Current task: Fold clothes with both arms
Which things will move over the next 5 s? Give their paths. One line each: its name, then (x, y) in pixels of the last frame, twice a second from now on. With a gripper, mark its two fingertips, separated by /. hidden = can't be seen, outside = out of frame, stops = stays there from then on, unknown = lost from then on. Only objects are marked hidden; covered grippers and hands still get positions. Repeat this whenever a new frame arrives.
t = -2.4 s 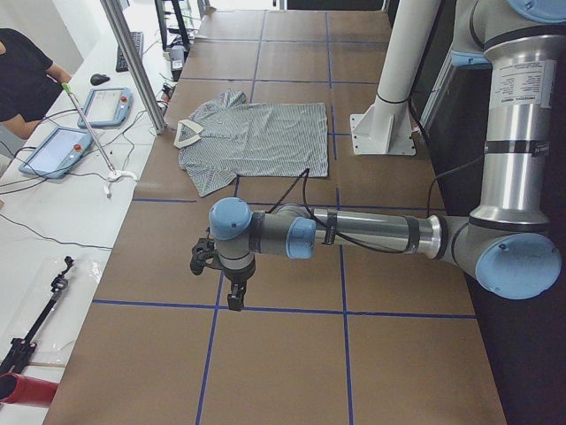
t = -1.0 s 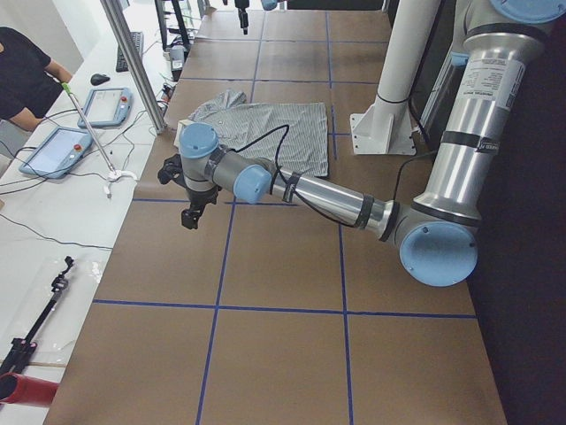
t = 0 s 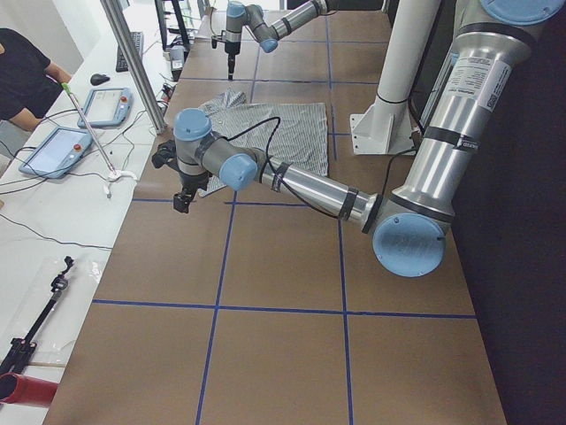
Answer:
robot's left gripper: (186, 211)/(203, 191) (186, 209)/(203, 189) (187, 209)/(204, 188) (187, 208)/(204, 187) (187, 208)/(204, 187) (187, 207)/(204, 187) (187, 208)/(204, 187) (186, 207)/(204, 187) (185, 200)/(201, 179) (200, 183)/(208, 162) (209, 185)/(213, 166)
robot's right gripper: (231, 80)/(231, 72) (231, 89)/(231, 80) (231, 93)/(231, 84) (231, 94)/(231, 87) (231, 92)/(231, 92) (228, 88)/(228, 88) (227, 94)/(227, 94) (218, 110)/(218, 109) (218, 112)/(219, 104) (237, 90)/(239, 78) (255, 63)/(255, 52)

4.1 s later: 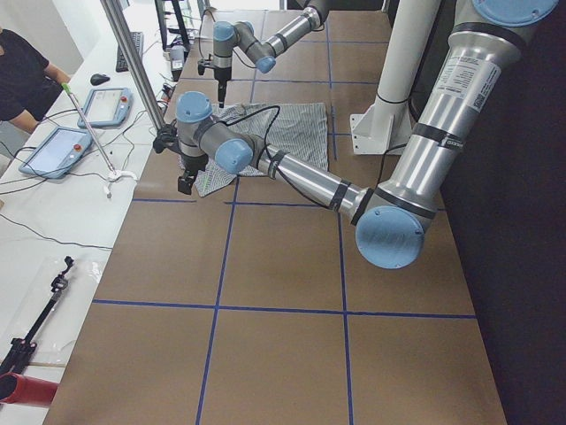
robot's left gripper: (188, 194)/(202, 173) (205, 182)/(211, 162) (208, 186)/(211, 168) (199, 195)/(202, 177) (200, 201)/(204, 185) (201, 200)/(204, 184) (201, 195)/(203, 187) (202, 191)/(203, 187) (203, 183)/(203, 183) (206, 153)/(206, 153) (210, 141)/(210, 141)
robot's right gripper: (221, 109)/(223, 99) (243, 81)/(244, 69) (257, 61)/(258, 51) stops

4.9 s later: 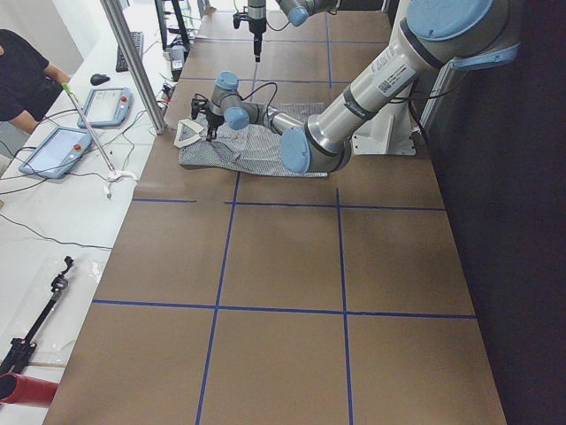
robot's left gripper: (209, 141)/(209, 141) (211, 140)/(212, 136) (218, 143)/(220, 127) (244, 144)/(249, 127) (258, 142)/(265, 124) (259, 138)/(265, 120) (259, 136)/(265, 117) (259, 135)/(265, 117) (258, 135)/(264, 116) (267, 144)/(269, 125) (305, 162)/(298, 145)
robot's right gripper: (259, 63)/(260, 53) (259, 63)/(260, 53) (261, 66)/(263, 57) (280, 83)/(284, 75) (308, 100)/(311, 91) (319, 110)/(321, 100) (321, 112)/(323, 101) (321, 111)/(322, 105) (321, 108)/(321, 107) (321, 103)/(321, 103) (317, 97)/(318, 97)

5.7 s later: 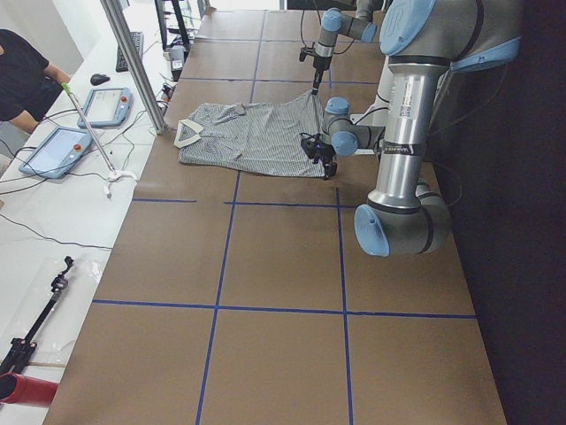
striped polo shirt: (254, 137) (254, 137) (254, 137) (254, 136) (255, 135) (275, 131) (279, 130) (271, 132) (264, 133) (260, 134) (256, 135)
robot's left gripper: (325, 179)/(316, 165) (328, 182)/(319, 167) (329, 181)/(321, 169) (325, 175)/(325, 174) (327, 165)/(327, 165) (346, 149)/(346, 149) (362, 141)/(362, 140) (335, 139)/(335, 138) (294, 144)/(294, 144) (258, 150)/(258, 150) (233, 166)/(232, 165)
robot's right gripper: (315, 95)/(315, 94) (314, 95)/(314, 94) (314, 95)/(314, 94) (314, 95)/(314, 94) (317, 92)/(317, 92) (334, 83)/(334, 83) (343, 80)/(343, 79) (311, 78)/(311, 78) (274, 79)/(275, 79) (247, 86)/(247, 86) (233, 92)/(233, 92)

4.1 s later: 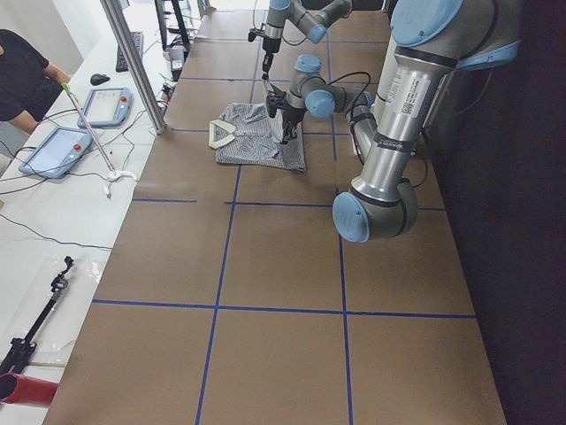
robot's left gripper: (285, 144)/(284, 144) (249, 155)/(249, 154) (230, 169)/(230, 169) (226, 167)/(226, 167) (226, 167)/(225, 162) (222, 166)/(219, 150) (229, 149)/(226, 131) (232, 143)/(229, 125) stops
robot's right gripper: (265, 80)/(265, 80) (242, 89)/(242, 88) (231, 93)/(231, 93) (229, 93)/(229, 93) (230, 94)/(231, 93) (235, 96)/(240, 89) (260, 98)/(264, 91) (278, 104)/(282, 95) (280, 106)/(283, 98) (282, 103)/(282, 103) (291, 96)/(291, 96)

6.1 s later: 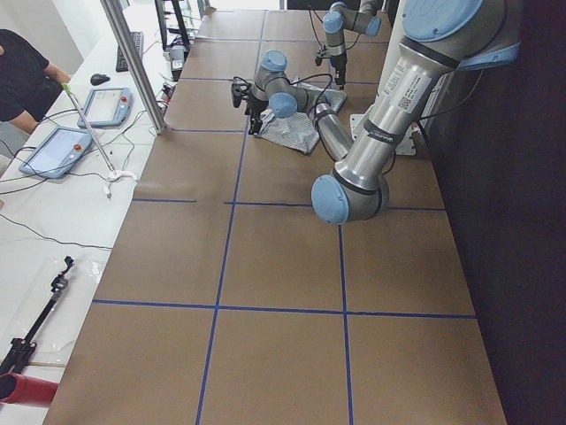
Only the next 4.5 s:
striped polo shirt: (297, 116) (297, 116) (296, 116) (296, 116) (296, 116) (294, 118) (289, 123) (283, 127) (275, 131) (266, 136)
robot's left gripper: (250, 135)/(247, 116) (289, 145)/(282, 129) (308, 153)/(298, 139) (309, 155)/(301, 143) (306, 156)/(301, 148) (303, 151)/(303, 150) (282, 154)/(282, 154) (244, 152)/(244, 151) (217, 146)/(217, 145) (208, 144)/(208, 141)
robot's right gripper: (343, 90)/(344, 85) (310, 81)/(313, 73) (293, 73)/(296, 67) (292, 73)/(295, 67) (292, 73)/(295, 67) (292, 74)/(295, 67) (291, 74)/(295, 67) stops

